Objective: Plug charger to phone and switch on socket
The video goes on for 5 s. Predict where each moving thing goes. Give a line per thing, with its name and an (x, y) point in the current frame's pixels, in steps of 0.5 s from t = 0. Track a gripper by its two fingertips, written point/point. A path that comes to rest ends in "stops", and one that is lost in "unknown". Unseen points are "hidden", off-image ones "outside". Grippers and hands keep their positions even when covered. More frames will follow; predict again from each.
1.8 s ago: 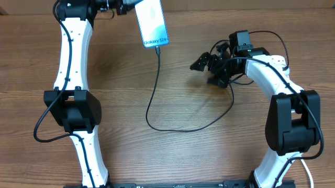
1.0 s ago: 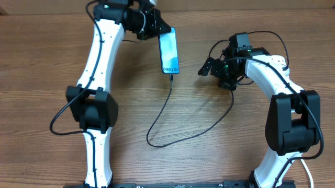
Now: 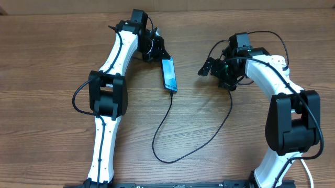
robot's left gripper: (169, 58)/(169, 58) (168, 59)/(169, 59) (166, 61)/(170, 58) (165, 61)/(171, 58) (160, 63)/(175, 55) (138, 65)/(155, 59) (126, 33)/(156, 32) stops

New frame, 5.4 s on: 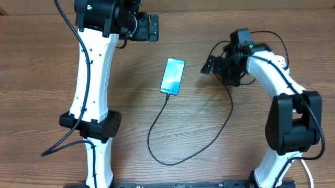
robot's right gripper: (204, 70)/(224, 79) (259, 9)/(285, 22) outside (301, 54)/(317, 68) (288, 62)/(302, 75) (274, 63)/(290, 73) (276, 65)/(293, 76) (275, 64)/(291, 75) (270, 66)/(287, 77) stops

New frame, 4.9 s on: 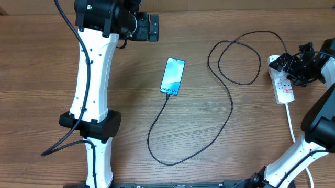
robot's left gripper: (126, 34)/(156, 33) (126, 34)/(156, 33) (126, 34)/(156, 33) (126, 34)/(156, 33) (126, 34)/(156, 33) (126, 34)/(156, 33) (125, 34)/(155, 33) (120, 32)/(150, 31) (107, 21)/(141, 19) (94, 47)/(127, 44) (84, 58)/(118, 55)
robot's right gripper: (270, 66)/(287, 77) (269, 65)/(285, 76) (268, 66)/(284, 79) (304, 46)/(322, 64) (322, 29)/outside stops

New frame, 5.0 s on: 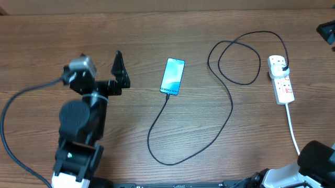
robot's left gripper: (85, 56)/(118, 53) (71, 84)/(104, 80) (65, 103)/(97, 101) (71, 106)/(99, 101) (79, 116)/(103, 107) (76, 115)/(104, 108) (80, 114)/(108, 109) (83, 112)/(112, 110) stops

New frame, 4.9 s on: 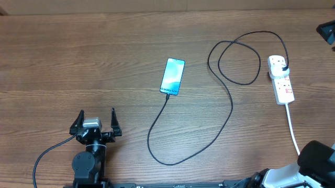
robot's right gripper: (321, 30)/outside (324, 29)/outside (307, 10)/outside (288, 25)/(321, 29) (249, 63)/(278, 59) (240, 90)/(266, 87) (237, 102)/(263, 100) (239, 108)/(265, 106) (245, 105)/(273, 104) stops

